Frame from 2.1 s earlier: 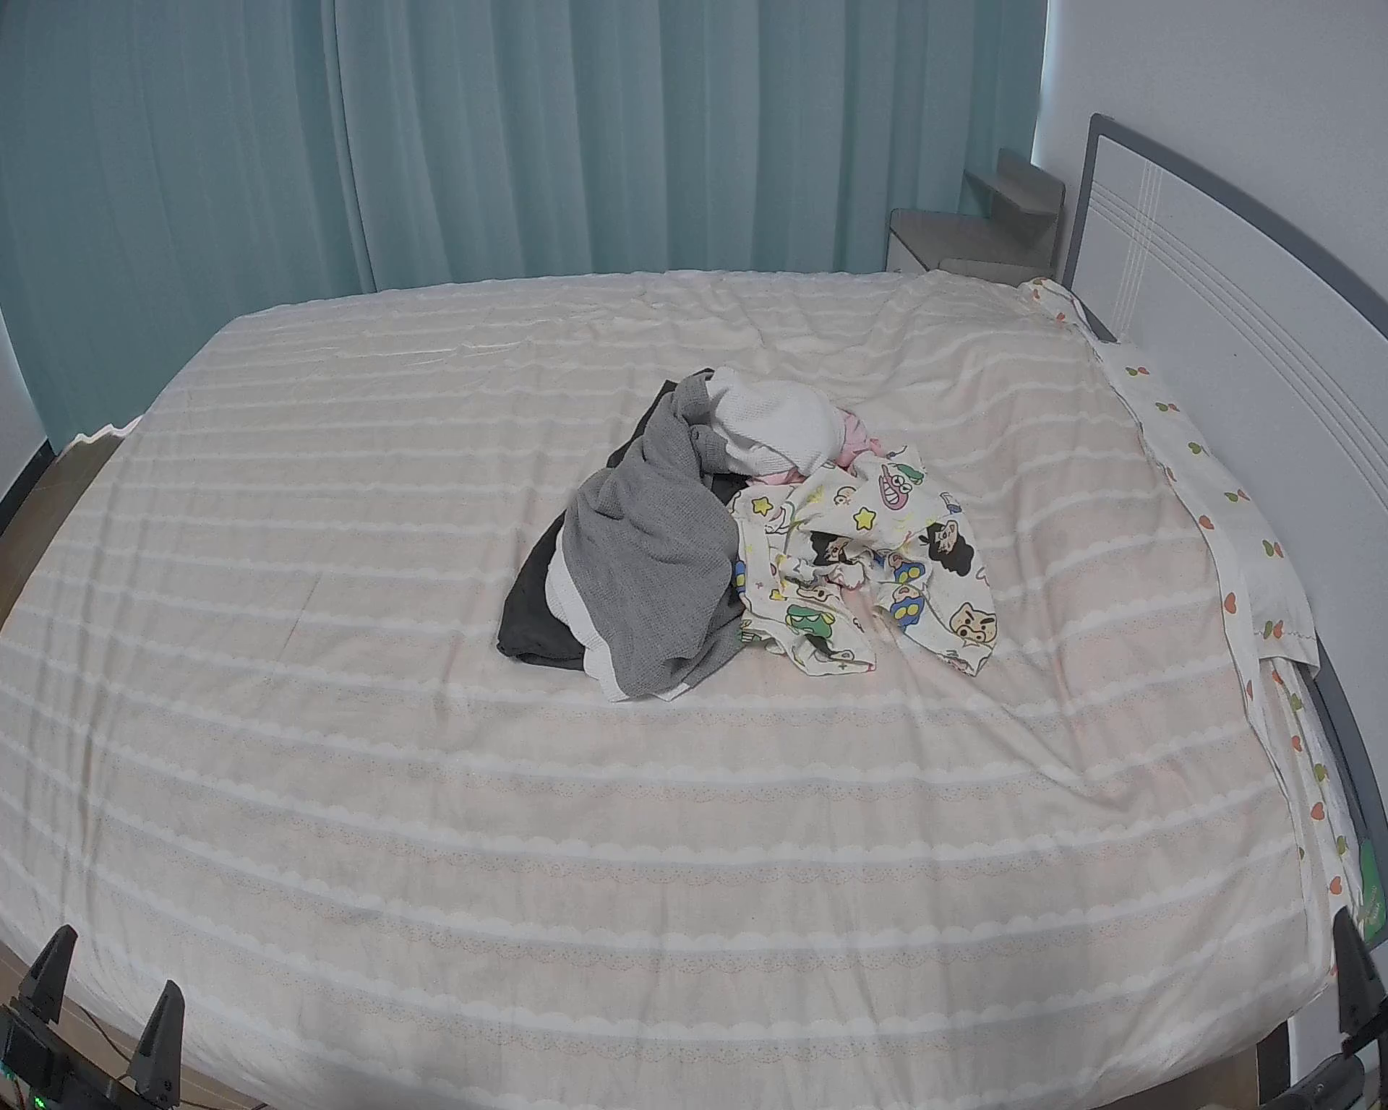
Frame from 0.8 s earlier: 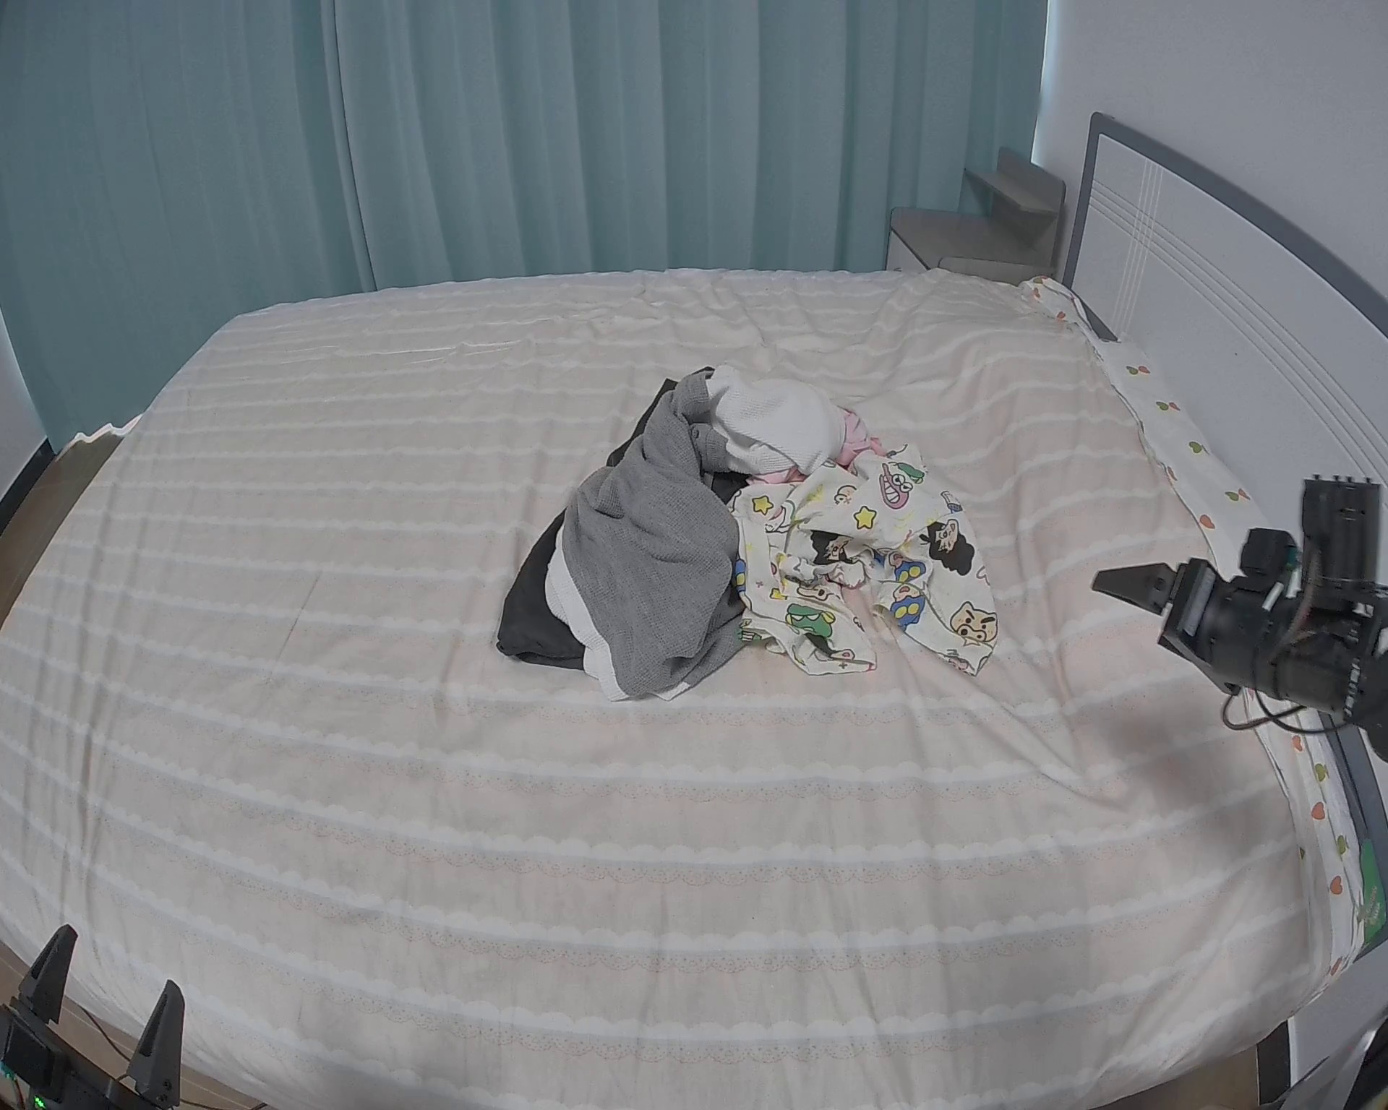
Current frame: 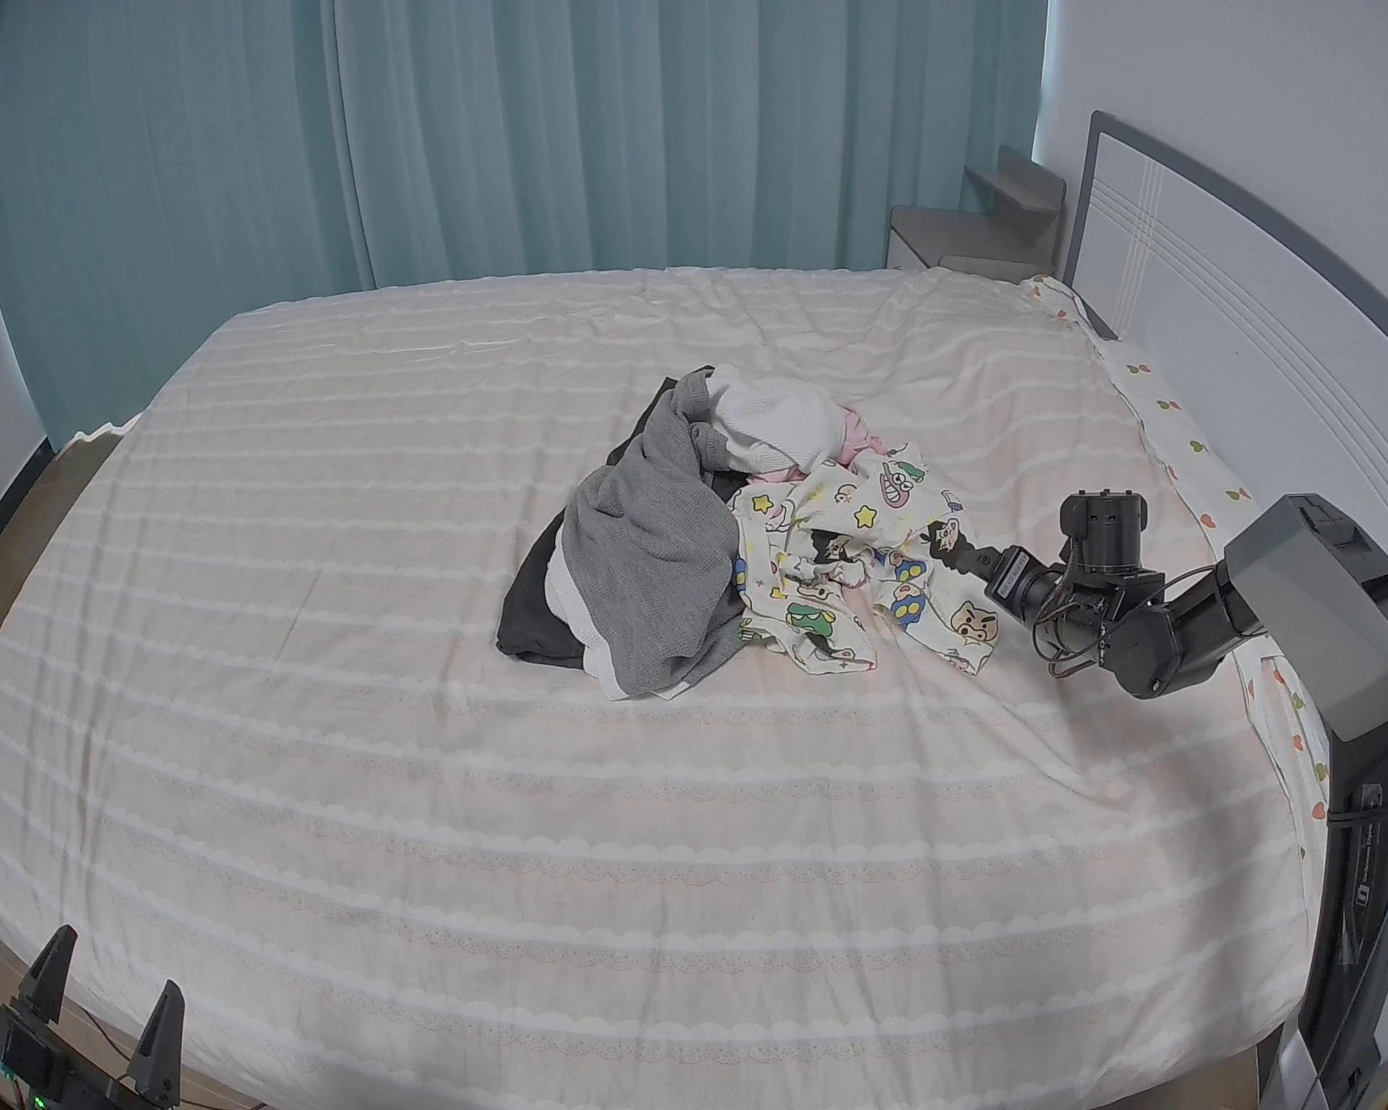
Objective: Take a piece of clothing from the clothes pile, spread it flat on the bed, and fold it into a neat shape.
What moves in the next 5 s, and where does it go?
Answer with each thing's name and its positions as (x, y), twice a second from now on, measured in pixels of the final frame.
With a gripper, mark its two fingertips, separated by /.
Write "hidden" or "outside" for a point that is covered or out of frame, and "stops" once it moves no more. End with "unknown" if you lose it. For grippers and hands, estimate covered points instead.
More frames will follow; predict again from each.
white cartoon-print pajama shirt: (861, 559) (861, 559) (861, 559) (859, 561) (862, 568) (881, 589) (907, 615) (915, 622) stops
robot's right gripper: (963, 551)/(1026, 602) (940, 576)/(1008, 610) (927, 573)/(995, 604) (934, 591)/(939, 593) (946, 614)/(949, 616) (979, 652)/(981, 654) (1019, 749)/(1022, 751) (978, 720)/(1035, 762) (956, 697)/(1013, 739) (975, 727)/(977, 729) (1003, 683)/(1005, 685)

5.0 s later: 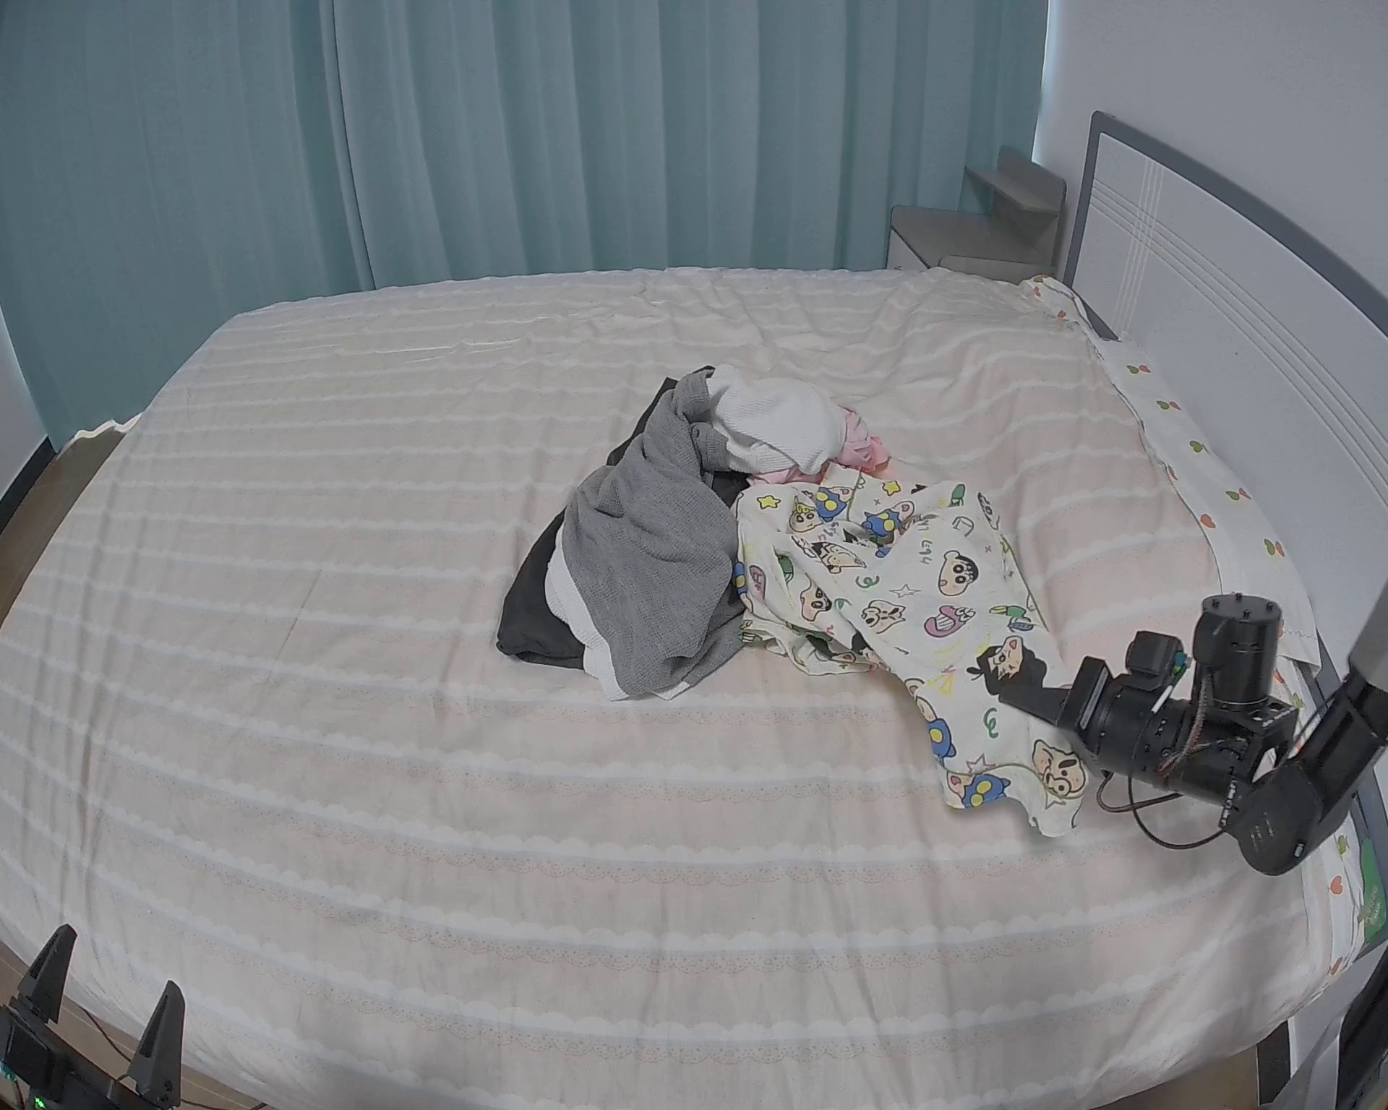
white cartoon-print pajama shirt: (917, 627) (958, 600) (998, 574) (1020, 546) (966, 515) (922, 493) (925, 496) (936, 486) (946, 492) (954, 510) (951, 553)
robot's left gripper: (70, 936)/(167, 990) (58, 917)/(150, 986) (67, 794)/(139, 958) (410, 858)/(474, 1029) (564, 753)/(701, 834) (697, 643)/(867, 650) (660, 632)/(823, 635) (631, 654)/(777, 652) (653, 689)/(788, 689) (706, 702)/(748, 703) (696, 735)/(704, 736)
robot's right gripper: (1003, 683)/(1005, 685) (1066, 569)/(1067, 572) (1119, 307)/(1118, 313) (1087, 114)/(1085, 124) (963, 73)/(963, 83) (943, 86)/(944, 96) (946, 96)/(946, 106) (969, 73)/(969, 84) (988, 72)/(988, 82) (1001, 69)/(1001, 79) (1061, 150)/(1061, 159)

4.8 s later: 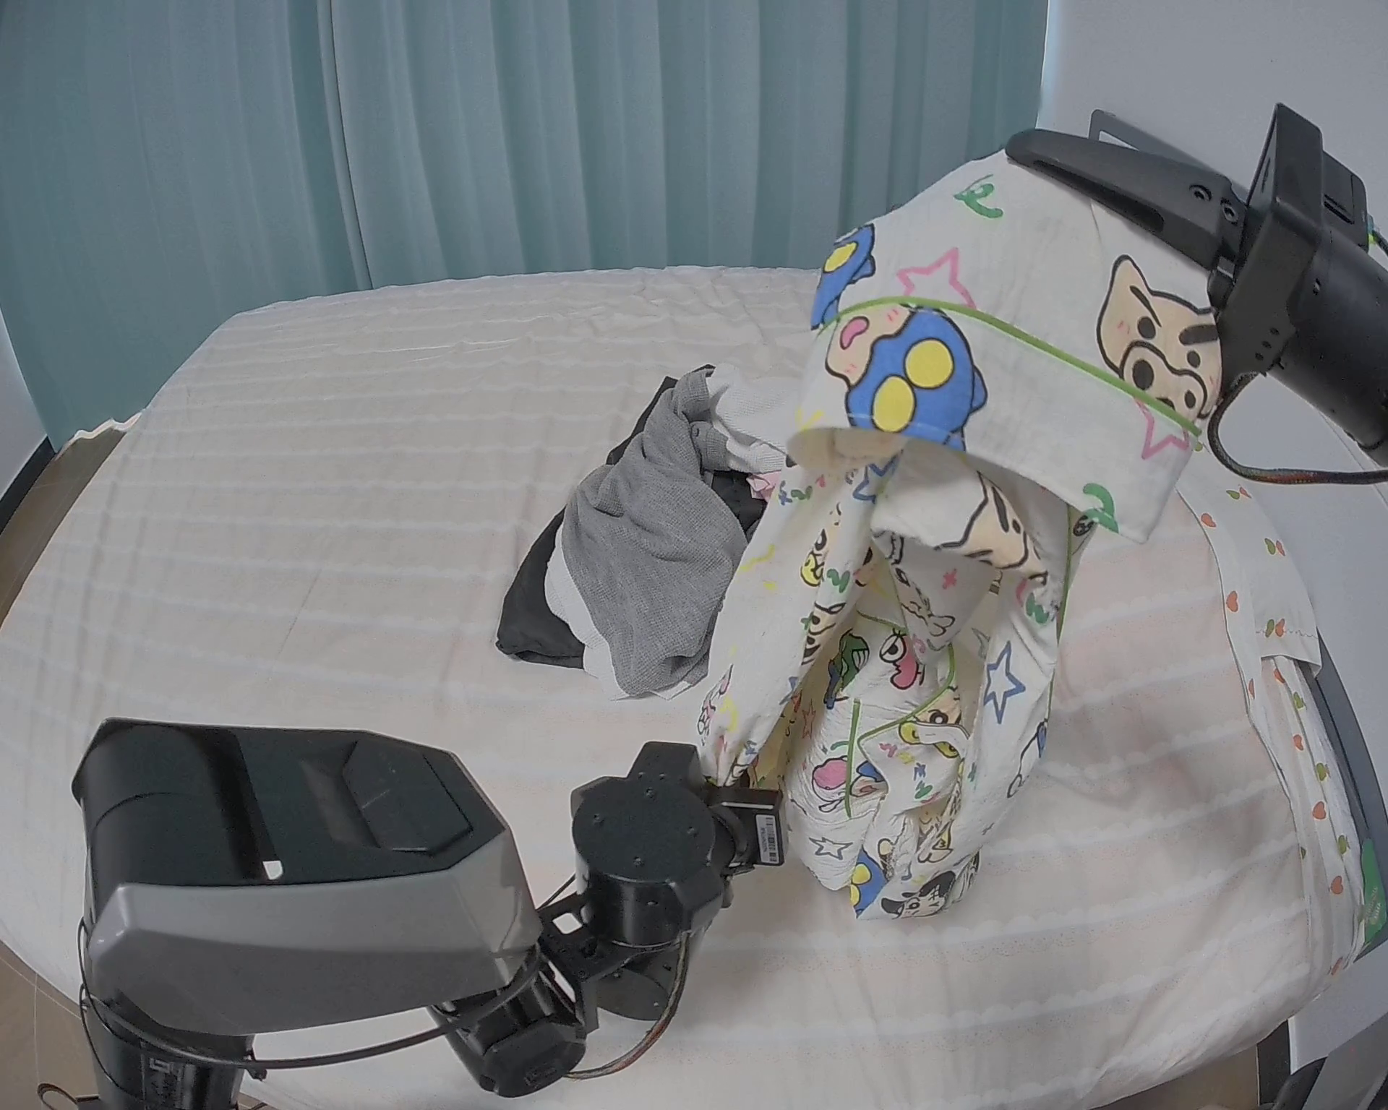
white cartoon-print pajama shirt: (959, 520) (932, 589) (875, 608) (828, 570) (780, 698) (776, 719) (784, 701) (792, 683) (771, 683) (750, 683) (733, 685)
robot's left gripper: (717, 726)/(725, 726) (632, 651)/(641, 651) (502, 531)/(511, 530) (387, 475)/(395, 472) (313, 619)/(316, 616) (335, 666)/(339, 665) (343, 668)/(348, 667) (329, 661)/(335, 660) (296, 656)/(300, 654) (252, 651)/(256, 650) (225, 651)/(228, 650)
robot's right gripper: (1026, 113)/(1026, 123) (1128, 242)/(1128, 249) (1206, 378)/(1206, 383) (1276, 256)/(1276, 262) (1289, 422)/(1288, 428) (1288, 449)/(1286, 454) (1293, 424)/(1291, 430) (1309, 388)/(1306, 394) (1309, 385)/(1307, 391) (1302, 382)/(1299, 388) (1283, 378)/(1281, 384)

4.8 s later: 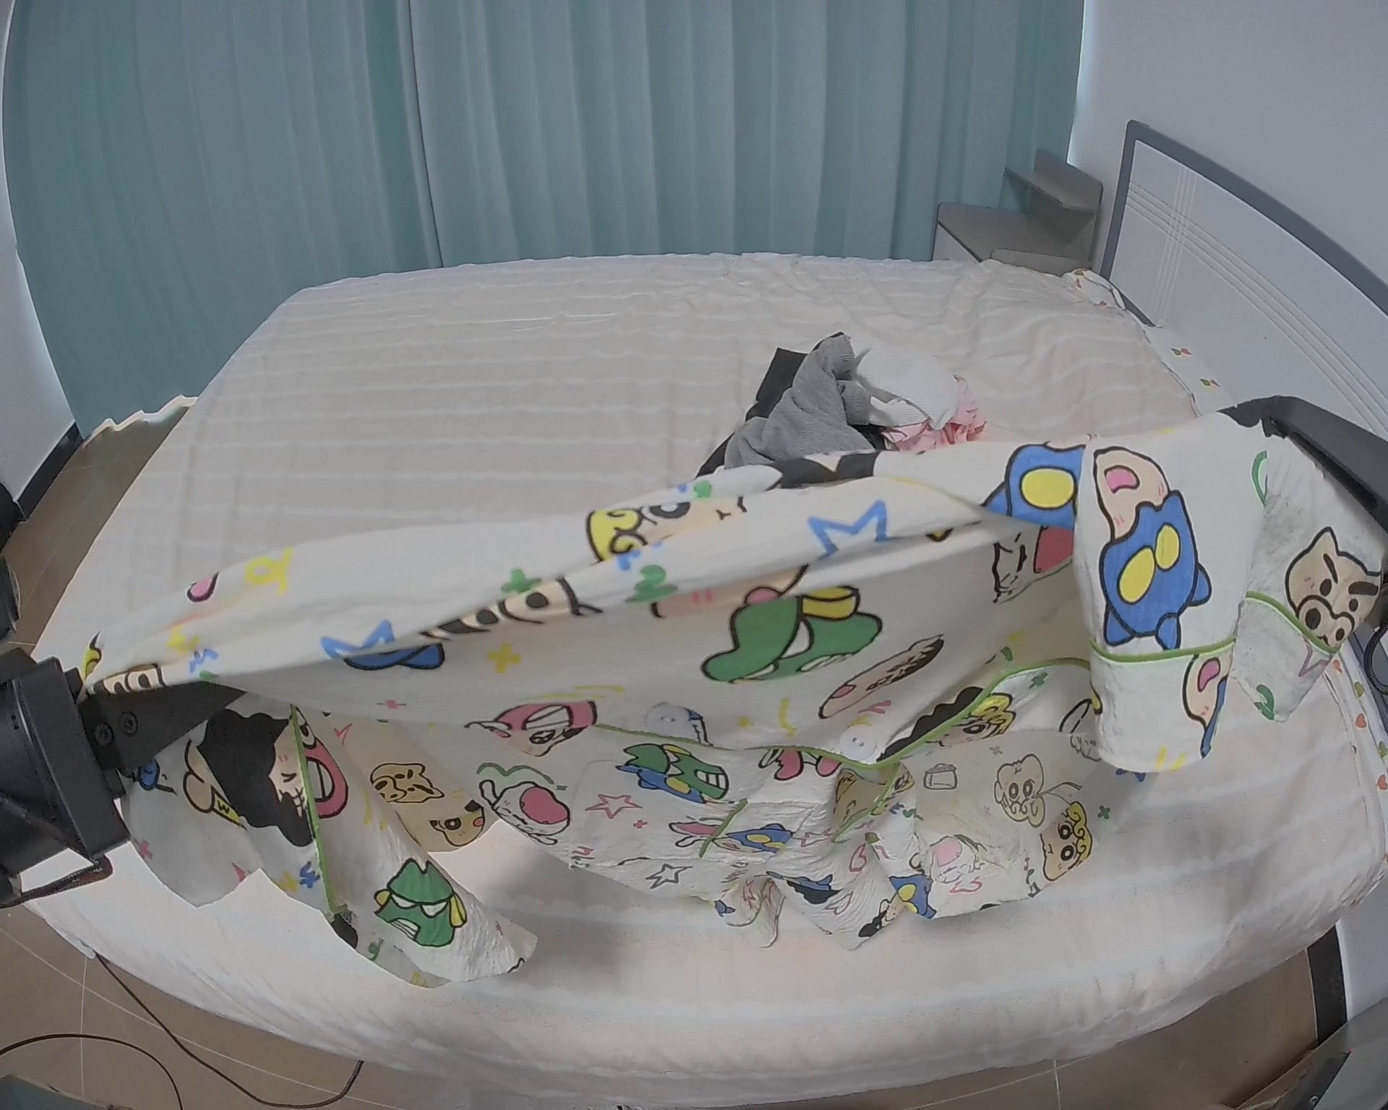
white cartoon-print pajama shirt: (737, 683) (726, 688) (714, 693) (708, 694) (707, 694) (707, 694) (716, 687) (742, 745) (774, 833) (772, 838) (758, 843)
robot's left gripper: (232, 654)/(236, 653) (212, 641)/(215, 639) (211, 645)/(215, 644) (209, 651)/(213, 650) (208, 650)/(212, 649) (209, 657)/(213, 656) (184, 654)/(187, 654) (152, 715)/(154, 716) (242, 845)/(246, 848) (335, 795)/(341, 796) (423, 737)/(430, 737)
robot's right gripper: (1290, 381)/(1288, 386) (1273, 380)/(1270, 386) (1244, 381)/(1241, 387) (1225, 380)/(1223, 386) (1223, 376)/(1221, 383) (1223, 383)/(1221, 389) (1277, 364)/(1273, 370) (1368, 365)/(1362, 370) (1257, 518)/(1254, 522) (1152, 514)/(1152, 518) (1056, 523)/(1057, 526)

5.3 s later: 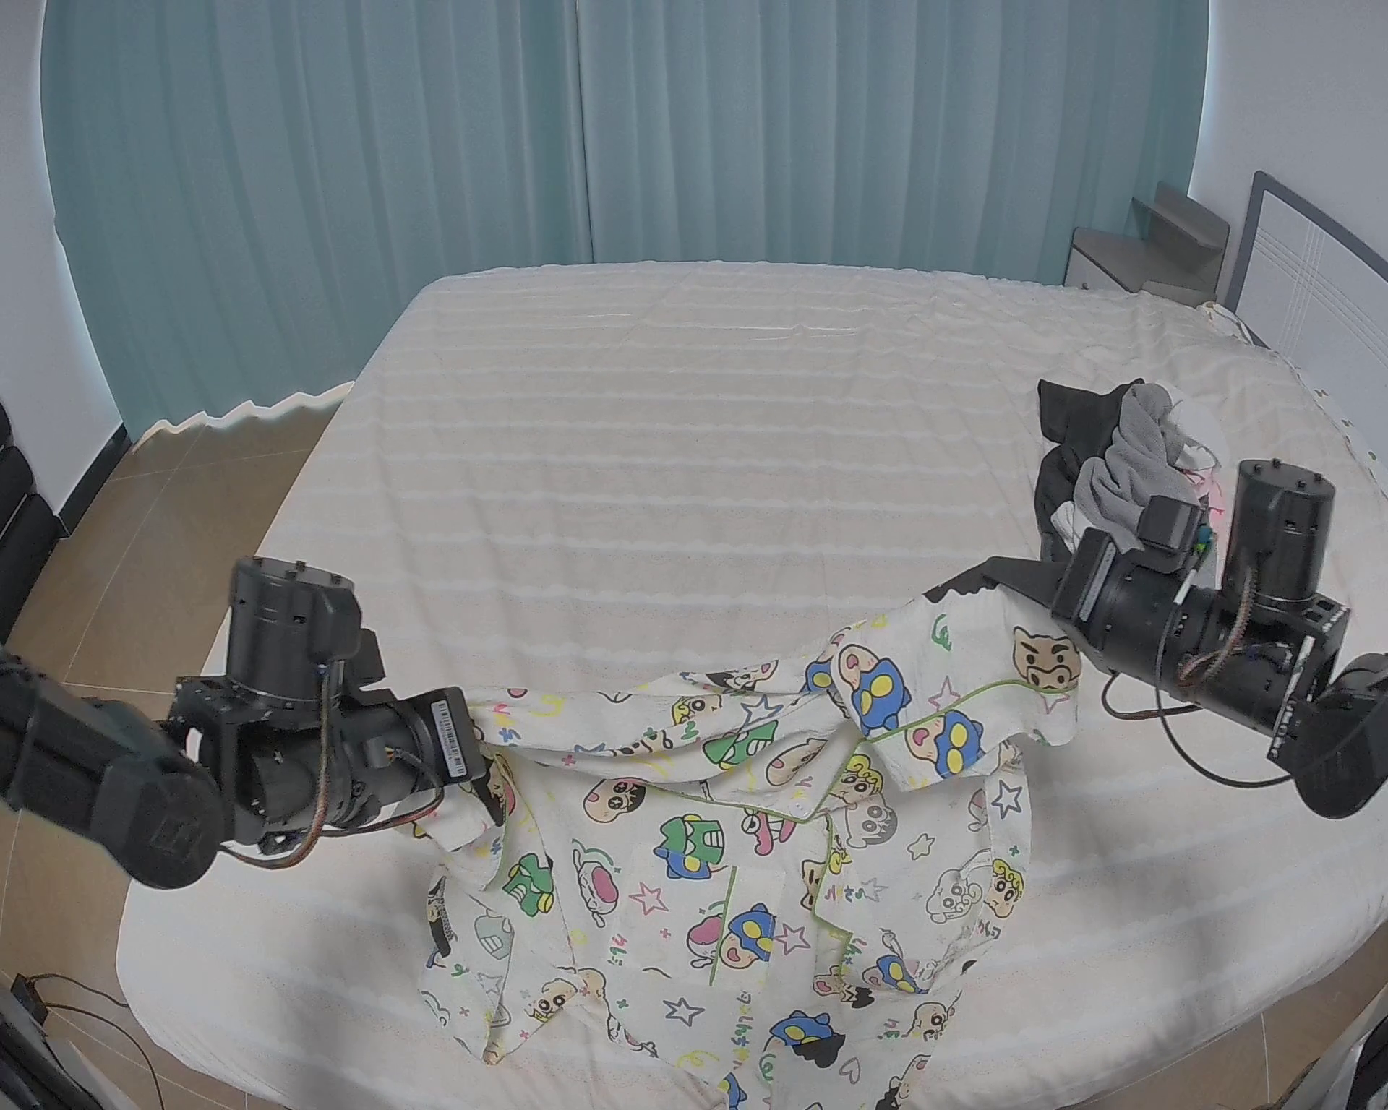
white cartoon-print pajama shirt: (748, 850) (734, 837) (727, 830) (721, 823) (718, 822) (718, 822) (718, 831) (718, 855) (718, 874) stops
robot's left gripper: (464, 726)/(470, 724) (503, 716)/(512, 712) (445, 692)/(518, 633) (413, 727)/(486, 675) (365, 676)/(434, 617) (357, 758)/(426, 695) (340, 768)/(382, 662) (320, 768)/(351, 653) stops
robot's right gripper: (990, 551)/(993, 554) (952, 567)/(955, 570) (969, 512)/(994, 599) (1025, 508)/(1040, 598) (998, 544)/(1022, 642) (1018, 588)/(1048, 688) (853, 564)/(904, 656) (828, 647)/(890, 729) (808, 685)/(875, 763) (791, 683)/(856, 759) (791, 694)/(856, 767)

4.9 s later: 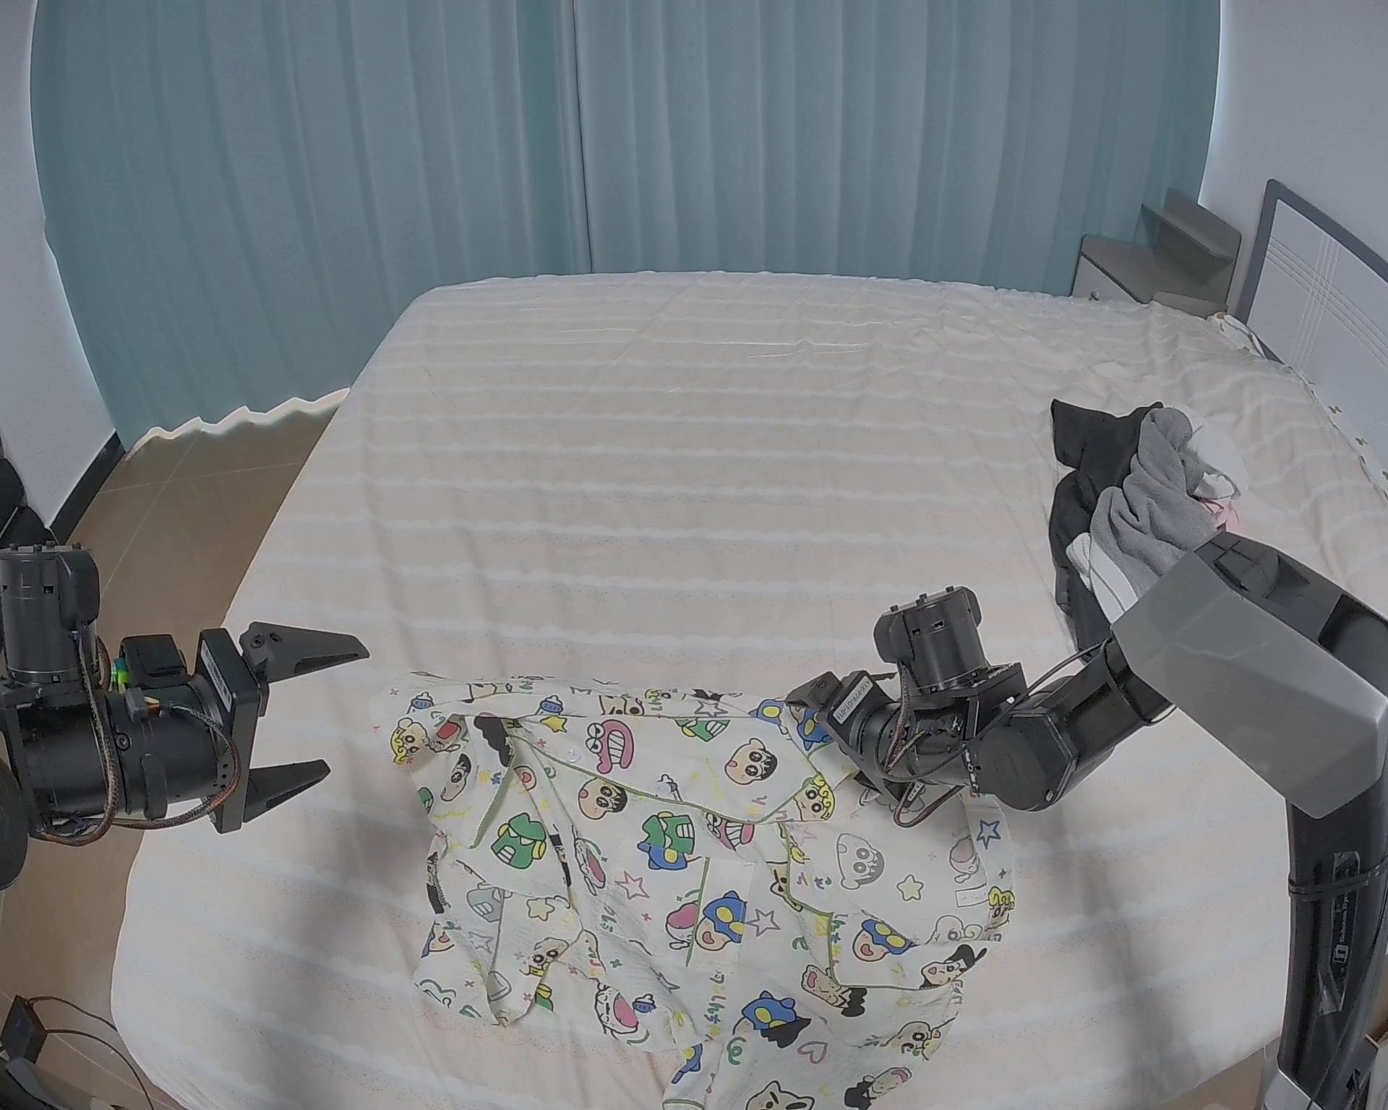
white cartoon-print pajama shirt: (718, 874) (718, 872) (718, 869) (724, 856) (724, 856) (724, 856) (724, 856) (724, 856) (724, 856) (714, 845) (705, 835)
robot's left gripper: (319, 762)/(350, 648) (320, 763)/(350, 649) (321, 762)/(353, 649) (325, 760)/(356, 650) (329, 761)/(362, 654) (346, 746)/(404, 659) (376, 803)/(433, 713) (422, 778)/(472, 687) (425, 746)/(467, 653) (434, 695)/(437, 688) (427, 590)/(430, 586)
robot's right gripper: (791, 689)/(855, 762) (797, 695)/(862, 767) (797, 553)/(851, 629) (823, 454)/(877, 524) (874, 560)/(937, 622) (946, 624)/(1011, 690) (1082, 602)/(1120, 679) (1117, 591)/(1147, 670) (1106, 599)/(1137, 677) stops

